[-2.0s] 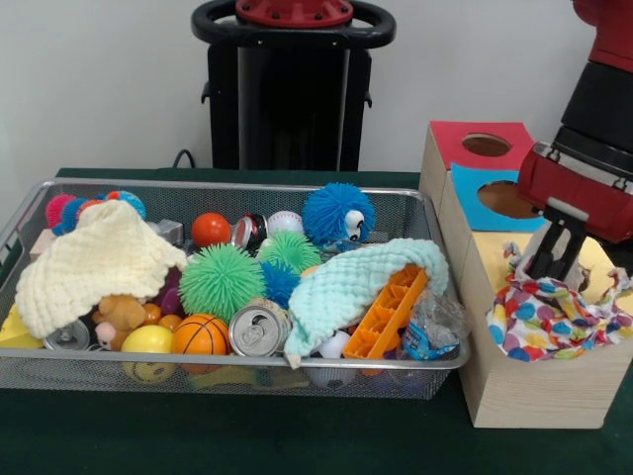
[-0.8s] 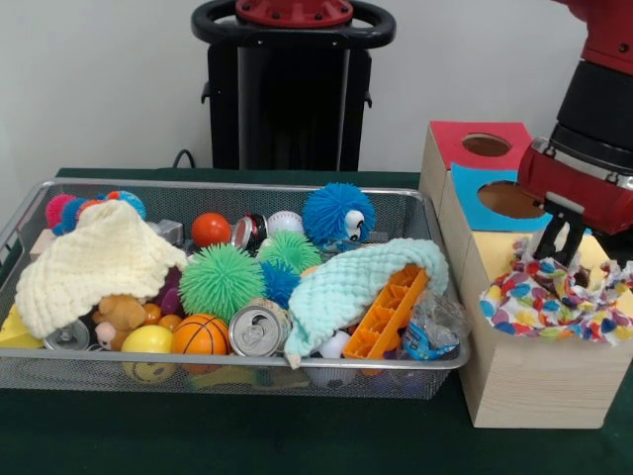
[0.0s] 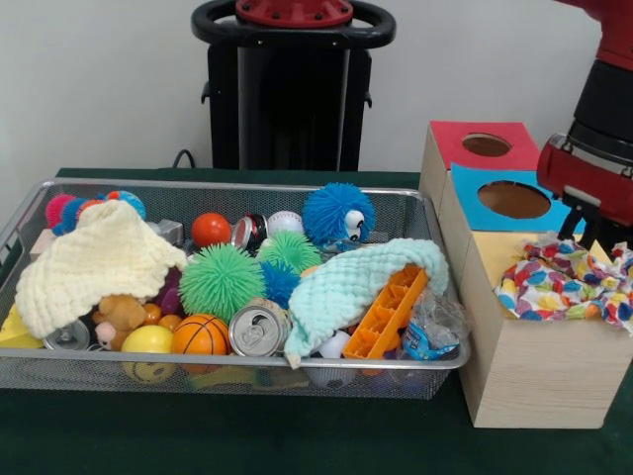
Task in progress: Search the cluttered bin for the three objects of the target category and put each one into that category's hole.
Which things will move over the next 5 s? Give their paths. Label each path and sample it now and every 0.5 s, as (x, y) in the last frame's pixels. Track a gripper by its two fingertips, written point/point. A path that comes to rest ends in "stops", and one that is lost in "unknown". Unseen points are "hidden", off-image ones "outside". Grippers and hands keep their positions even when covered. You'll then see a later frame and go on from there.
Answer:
gripper: (556, 263)/(556, 263) (560, 263)/(560, 263) (555, 270)/(555, 270) (535, 286)/(535, 286) (537, 291)/(537, 291) (536, 292)/(536, 292) (546, 275)/(546, 275) (568, 207)/(568, 207) (582, 168)/(582, 168) (579, 160)/(579, 160) (552, 169)/(552, 169)

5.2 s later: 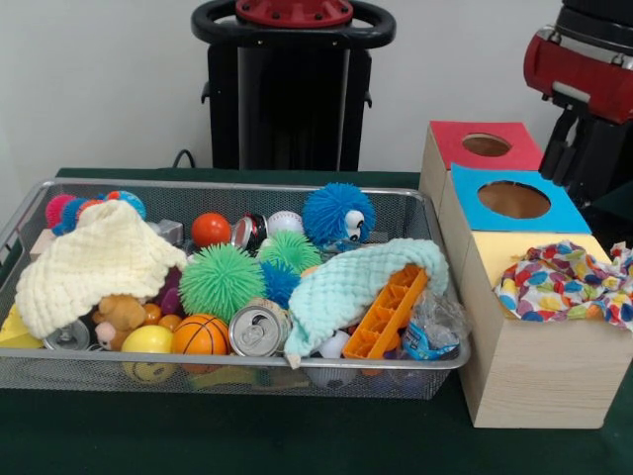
gripper: (546, 172)/(546, 172) (545, 182)/(545, 182) (558, 194)/(558, 194) (570, 210)/(570, 210) (558, 228)/(558, 228) (549, 230)/(549, 230) (550, 230)/(550, 230) (551, 230)/(551, 230) (555, 230)/(555, 230) (563, 228)/(563, 228) (563, 230)/(563, 230)

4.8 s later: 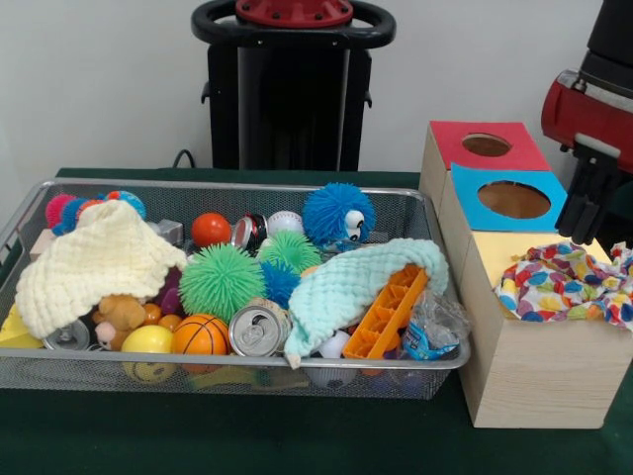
gripper: (564, 229)/(564, 229) (554, 232)/(554, 232) (549, 238)/(549, 238) (531, 243)/(531, 243) (520, 251)/(520, 251) (514, 257)/(514, 257) (516, 257)/(516, 257) (526, 256)/(526, 256) (546, 253)/(546, 253) (548, 253)/(548, 253) (535, 253)/(535, 253)

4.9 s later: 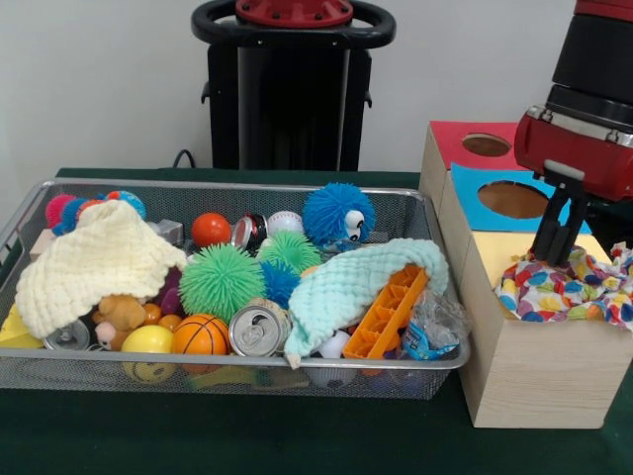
polka-dot crumpled paper: (566, 283) (566, 283) (566, 283) (566, 287) (566, 295) (566, 300) (571, 298) (574, 289) (572, 276) (562, 260) (561, 258)
gripper: (539, 253)/(539, 253) (537, 256)/(537, 256) (539, 261)/(539, 261) (543, 263)/(543, 263) (563, 285)/(563, 285) (556, 300)/(556, 300) (568, 296)/(568, 296) (565, 293)/(565, 293) (542, 276)/(542, 276) (524, 260)/(524, 260) (515, 255)/(515, 255)

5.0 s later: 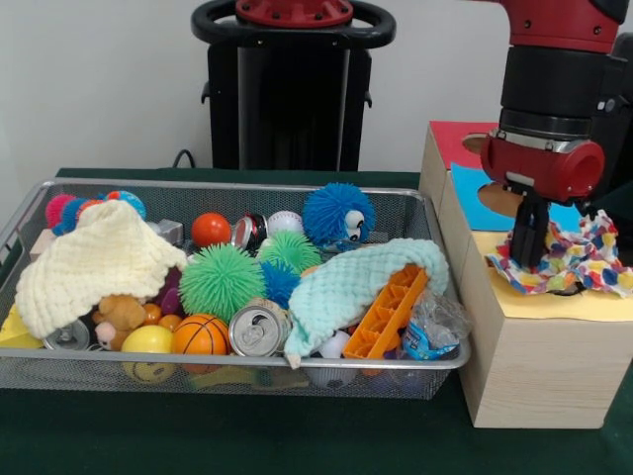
polka-dot crumpled paper: (561, 258) (561, 274) (564, 277) (575, 274) (578, 271) stops
gripper: (517, 256)/(517, 256) (529, 280)/(529, 280) (533, 282)/(533, 282) (542, 283)/(542, 283) (548, 283)/(548, 283) (557, 282)/(557, 282) (556, 286)/(556, 286) (547, 293)/(547, 293) (542, 293)/(542, 293) (518, 299)/(518, 299) (520, 307)/(520, 307)

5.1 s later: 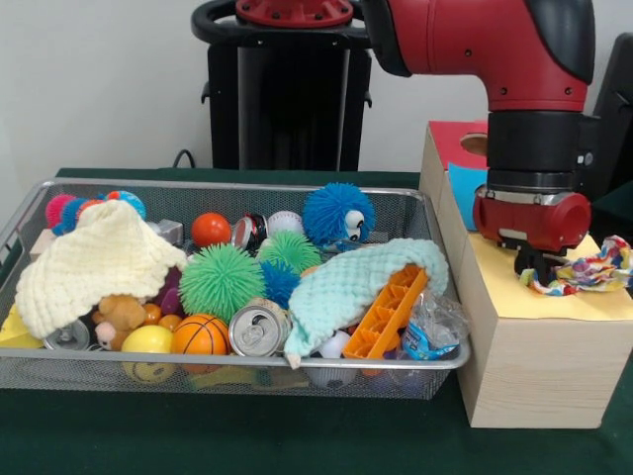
gripper: (520, 309)/(520, 309) (528, 312)/(528, 312) (531, 311)/(531, 311) (532, 310)/(532, 310) (532, 310)/(532, 310) (531, 310)/(531, 310) (532, 300)/(528, 299) (563, 265)/(554, 262) (555, 263)/(526, 250) (539, 258)/(539, 258) (538, 256)/(538, 256)

